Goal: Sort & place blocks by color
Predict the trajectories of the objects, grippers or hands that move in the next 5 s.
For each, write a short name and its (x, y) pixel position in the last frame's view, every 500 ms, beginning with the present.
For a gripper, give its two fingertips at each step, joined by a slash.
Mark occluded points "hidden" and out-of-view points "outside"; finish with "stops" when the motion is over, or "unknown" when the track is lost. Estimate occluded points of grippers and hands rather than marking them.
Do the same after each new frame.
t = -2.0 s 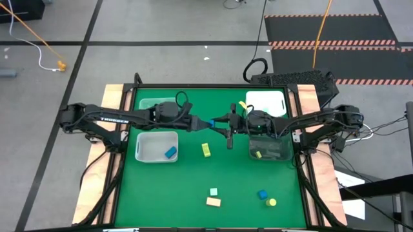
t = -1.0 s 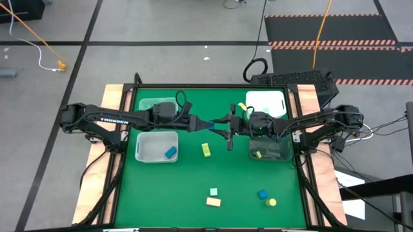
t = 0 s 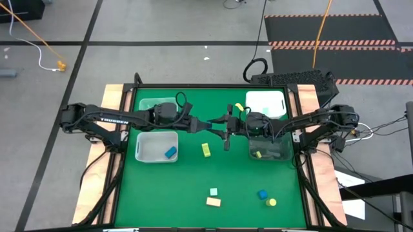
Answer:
blue cube: (209, 126) (210, 125) (202, 129) (177, 144) hidden hidden hidden hidden hidden hidden (163, 150)
yellow rectangular block: (206, 150) (206, 150) (206, 150) (206, 150) (206, 150) (206, 150) (206, 150) (206, 150) (204, 153) (218, 141) (232, 128)
robot's left gripper: (210, 125)/(212, 126) (211, 125)/(212, 125) (208, 128)/(209, 129) (168, 144)/(170, 145) (160, 146)/(162, 147) (159, 146)/(166, 149) (177, 147)/(183, 149) (183, 146)/(187, 148) (183, 146)/(187, 148) (183, 145)/(187, 148) (183, 140)/(187, 144)
robot's right gripper: (207, 128)/(208, 122) (207, 132)/(208, 124) (215, 135)/(216, 124) (216, 138)/(219, 131) (208, 136)/(212, 131) (209, 141)/(214, 136) (205, 151)/(207, 142) (206, 162)/(205, 152) (203, 160)/(202, 155) (202, 154)/(202, 153) (217, 132)/(218, 131)

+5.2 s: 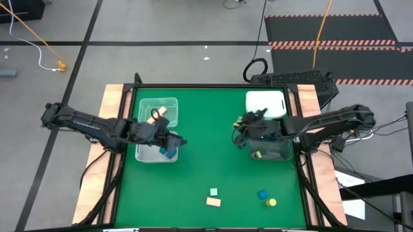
yellow rectangular block: (238, 123) hidden hidden hidden hidden (267, 151) hidden hidden (267, 151) stops
robot's left gripper: (183, 138)/(187, 141) (183, 135)/(188, 138) (183, 135)/(188, 138) (183, 135)/(188, 138) (183, 135)/(188, 138) (184, 137)/(188, 141) (188, 143)/(188, 150) (187, 141)/(185, 147) (191, 147)/(189, 152) (198, 155)/(197, 160) (199, 155)/(197, 160)
robot's right gripper: (233, 126)/(234, 125) (263, 137)/(264, 136) (264, 146)/(267, 144) (263, 146)/(267, 144) (253, 152)/(257, 149) (238, 155)/(236, 152) (237, 151)/(233, 146) (223, 164)/(222, 158) (221, 185)/(219, 178) (214, 195)/(211, 188) (212, 192)/(211, 186)

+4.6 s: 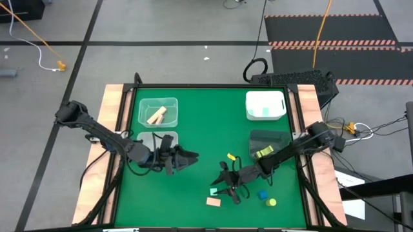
mint green cube: (214, 192) (214, 192) (214, 192) (214, 192) (213, 191) (213, 190) (213, 189) (212, 170) (213, 147) (219, 120) (222, 108)
robot's left gripper: (199, 155)/(198, 160) (199, 155)/(197, 160) (199, 156)/(197, 160) (199, 156)/(198, 160) (199, 155)/(198, 160) (199, 155)/(198, 159) (199, 156)/(198, 160) (199, 154)/(199, 157) (202, 137)/(203, 139) (205, 122)/(207, 123) (206, 118)/(208, 121)
robot's right gripper: (213, 194)/(211, 186) (212, 192)/(211, 186) (214, 193)/(212, 187) (215, 195)/(212, 185) (216, 197)/(213, 187) (213, 196)/(210, 186) (210, 196)/(209, 188) (207, 185)/(206, 180) (210, 149)/(210, 143) (212, 124)/(214, 119) (219, 106)/(222, 102)

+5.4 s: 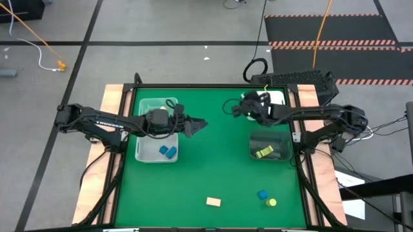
robot's left gripper: (205, 120)/(208, 123) (203, 109)/(206, 110) (200, 99)/(204, 100) (200, 99)/(204, 100) (203, 107)/(206, 107) (206, 122)/(208, 123) (206, 127)/(208, 130) (205, 129)/(207, 133) stops
robot's right gripper: (240, 96)/(244, 94) (257, 103)/(261, 102) (257, 100)/(265, 98) (251, 100)/(258, 98) (228, 122)/(233, 117) (236, 171)/(239, 164) (258, 193)/(265, 189) (260, 196)/(268, 192) (260, 196)/(268, 192) (261, 197)/(268, 193) (261, 198)/(264, 196)

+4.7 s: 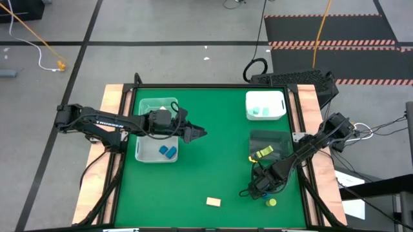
blue cube: (265, 194) hidden (235, 154) (226, 142) (217, 129) (209, 130) (206, 131) (205, 133) (205, 132) (205, 125) (196, 134)
robot's left gripper: (205, 129)/(207, 133) (205, 129)/(207, 133) (207, 129)/(208, 134) (207, 129)/(208, 129) (207, 127)/(208, 126) (207, 127)/(208, 125) (207, 132)/(208, 130) (207, 131)/(208, 130) (207, 130)/(208, 129) (207, 124)/(207, 123) (200, 131)/(202, 131)
robot's right gripper: (262, 197)/(267, 194) (253, 197)/(255, 193) (232, 158)/(233, 154) (215, 127)/(217, 122) (214, 130)/(215, 125) (209, 133)/(209, 127) (205, 132)/(206, 126) (205, 136)/(205, 129) (205, 133)/(206, 126) (208, 134)/(209, 124) (231, 148)/(233, 141)

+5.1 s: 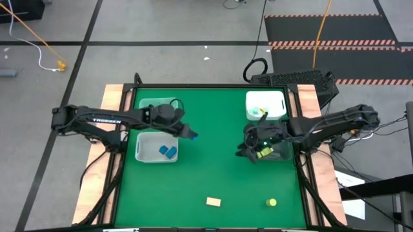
blue cube: (194, 136) hidden hidden (155, 149) (156, 150) hidden hidden hidden hidden hidden (156, 150)
plain wooden block: (214, 202) (214, 202) (214, 202) (214, 202) (214, 202) (214, 201) (214, 200) (213, 198) (212, 190) (208, 164) (205, 146)
robot's left gripper: (195, 134)/(198, 134) (160, 142)/(166, 145) (153, 143)/(160, 146) (155, 145)/(163, 150) (163, 148)/(171, 153) (170, 154)/(177, 159) (174, 155)/(181, 160) (176, 155)/(183, 160) (188, 156)/(193, 160) (193, 151)/(197, 154) (199, 137)/(202, 140)
robot's right gripper: (235, 154)/(237, 148) (234, 160)/(236, 155) (224, 168)/(225, 162) (220, 183)/(219, 175) (216, 198)/(213, 189) (211, 203)/(210, 193) (213, 206)/(213, 197) (213, 202)/(213, 196) (212, 198)/(212, 192) (209, 165)/(209, 160) (205, 146)/(206, 140)

